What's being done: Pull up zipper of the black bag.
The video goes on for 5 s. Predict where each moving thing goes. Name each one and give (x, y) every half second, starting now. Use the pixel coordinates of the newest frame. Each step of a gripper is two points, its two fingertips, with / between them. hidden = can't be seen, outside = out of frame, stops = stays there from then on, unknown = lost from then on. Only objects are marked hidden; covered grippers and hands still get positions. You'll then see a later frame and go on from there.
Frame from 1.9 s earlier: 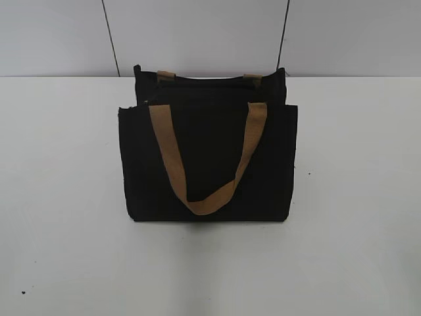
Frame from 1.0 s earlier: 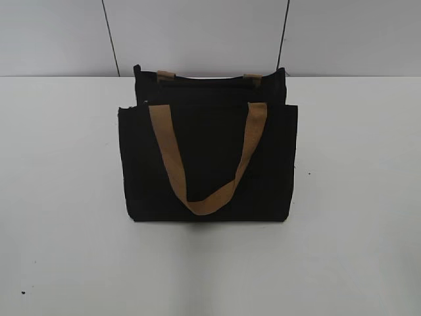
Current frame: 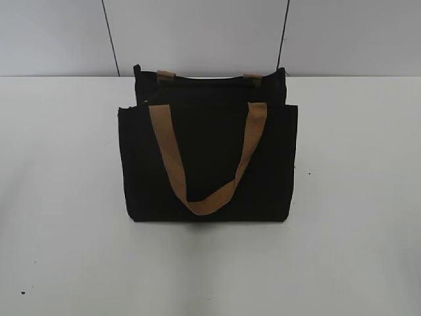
metal zipper pull with ring: hidden hidden hidden hidden hidden hidden (124, 90) (130, 88) (138, 86) stops
robot's left gripper: outside outside/(22, 92) (108, 123)/(119, 137) (134, 141)/(140, 153) (154, 140)/(158, 151) (157, 138)/(157, 139) (133, 115)/(134, 116) (118, 80)/(119, 81) (117, 75)/(117, 76) stops
robot's right gripper: outside outside outside outside outside outside outside outside outside (368, 106)/(405, 108) (179, 66)/(218, 70)

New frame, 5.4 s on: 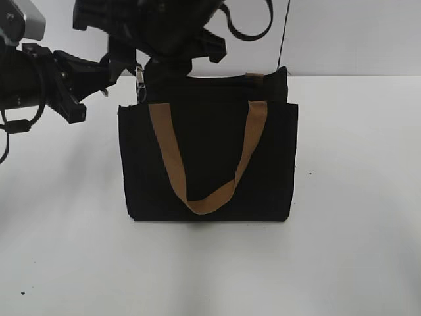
metal zipper pull with ring: (140, 86) (141, 90) hidden (142, 82) (181, 81) (230, 79) (250, 83) (260, 89) (259, 92) stops
robot's left gripper: (117, 73)/(117, 74) (117, 72)/(118, 73) (120, 69)/(121, 70) (116, 78)/(117, 79) (106, 75)/(107, 76) (100, 73)/(101, 74) (100, 73)/(101, 74) (89, 77)/(104, 86) (65, 176)/(88, 178) (32, 97)/(58, 98) (32, 125)/(62, 134)
robot's right gripper: (112, 77)/(142, 82) (124, 97)/(149, 100) (143, 99)/(144, 99) (147, 81)/(148, 81) (172, 103)/(172, 103) (234, 108)/(234, 108) (265, 89)/(265, 89) (261, 81)/(287, 70) (277, 29)/(317, 15) (343, 74)/(387, 55) outside

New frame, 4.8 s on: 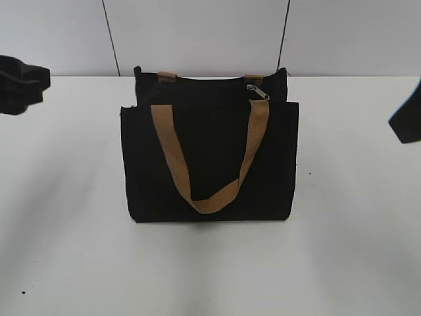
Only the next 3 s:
robot's left gripper: (27, 86)/(57, 91) (36, 168)/(72, 180) outside outside stops
robot's right gripper: (417, 146)/outside outside outside stops

